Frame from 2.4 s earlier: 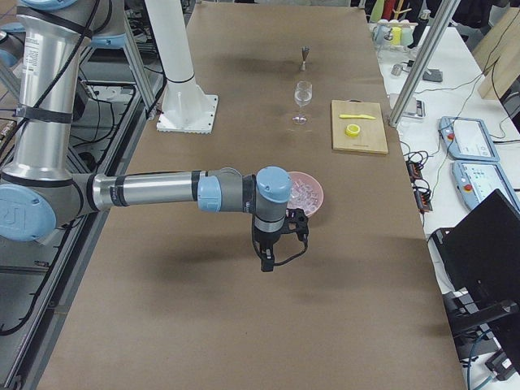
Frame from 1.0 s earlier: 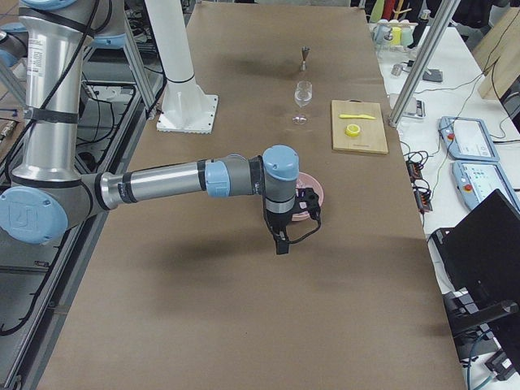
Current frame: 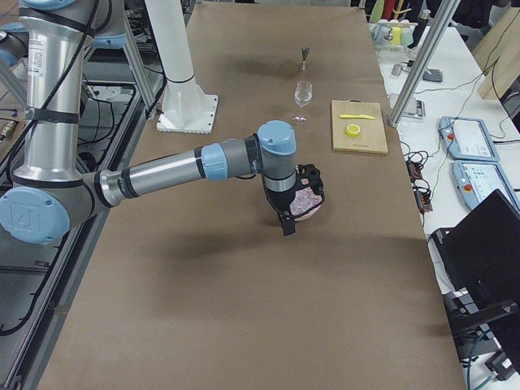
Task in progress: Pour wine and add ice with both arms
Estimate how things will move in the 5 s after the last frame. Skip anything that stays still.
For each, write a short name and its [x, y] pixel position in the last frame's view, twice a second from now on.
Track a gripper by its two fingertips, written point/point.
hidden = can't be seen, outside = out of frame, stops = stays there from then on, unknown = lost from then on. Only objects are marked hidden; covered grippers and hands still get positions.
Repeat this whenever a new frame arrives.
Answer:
robot's left gripper: outside outside outside [310, 13]/[307, 20] [304, 29]/[303, 38] [309, 35]/[311, 45] [309, 44]/[312, 53] [308, 46]/[311, 55] [307, 47]/[310, 57] [306, 50]/[309, 60] [304, 53]/[307, 63]
robot's right gripper: [279, 210]/[288, 234] [277, 214]/[285, 238] [276, 215]/[284, 239] stops

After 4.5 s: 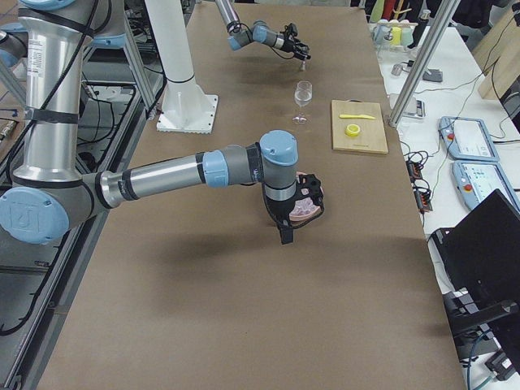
steel jigger: [305, 58] [305, 58] [305, 58] [305, 58] [305, 58] [305, 58] [304, 59] [301, 62] [296, 66] stops
robot's left gripper: [306, 50]/[309, 60] [304, 53]/[307, 63] [305, 56]/[307, 63] [307, 58]/[308, 62] [307, 58]/[308, 62] [307, 59]/[308, 62] [307, 60]/[307, 63] [306, 64]/[305, 67] [300, 70]/[297, 73] [296, 76]/[291, 78] [299, 75]/[294, 77]

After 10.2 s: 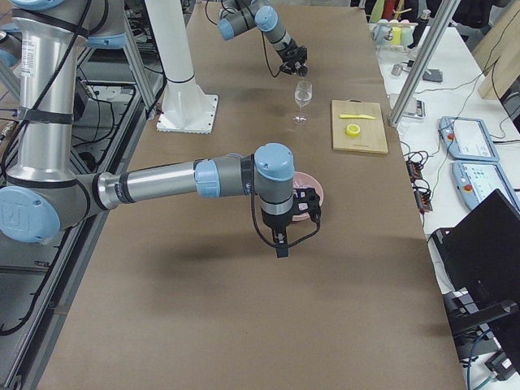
steel jigger: [301, 69] [301, 69] [300, 69] [299, 69] [299, 68] [302, 64] [307, 58] [313, 50] [315, 46] [316, 41] [317, 38]
robot's left gripper: [304, 73]/[299, 77] [304, 72]/[299, 76] [303, 70]/[298, 75] [302, 70]/[297, 74] [302, 70]/[297, 74] [303, 67]/[298, 72] [310, 61]/[305, 66] [315, 57]/[310, 60] [320, 50]/[315, 54] [317, 47]/[314, 50] [320, 41]/[320, 44]

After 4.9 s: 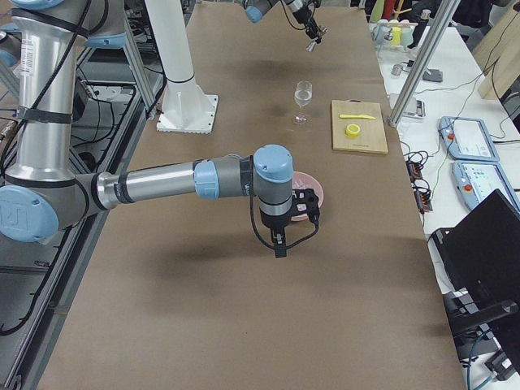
steel jigger: [317, 38] [319, 37] [317, 42] [314, 47] [314, 50] [315, 53] [315, 56] [313, 58] stops
robot's left gripper: [319, 42]/[319, 45] [321, 40]/[323, 42] [316, 43]/[317, 46] [313, 47]/[315, 51] [316, 53]/[317, 56] [317, 55]/[318, 58] [316, 56]/[317, 59] [314, 57]/[316, 61] [311, 53]/[315, 62] [309, 53]/[311, 62] [309, 42]/[309, 52]

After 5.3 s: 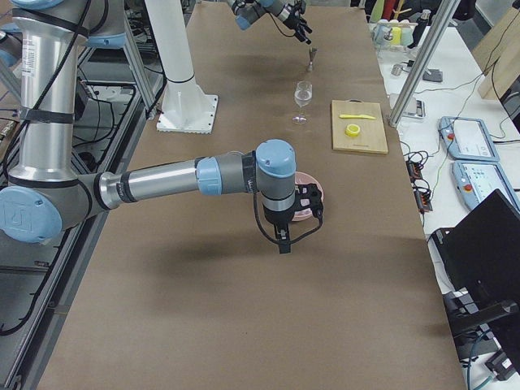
robot's left gripper: [311, 35]/[309, 45] [315, 14]/[311, 25] outside/[306, 2] outside outside stops
robot's right gripper: [279, 224]/[284, 251] [279, 224]/[284, 251] [279, 225]/[284, 251] [279, 224]/[284, 251] [280, 222]/[285, 249] [288, 203]/[292, 230] [293, 177]/[295, 200] [294, 170]/[295, 189] [299, 173]/[302, 192] [298, 181]/[299, 199] [294, 186]/[296, 202]

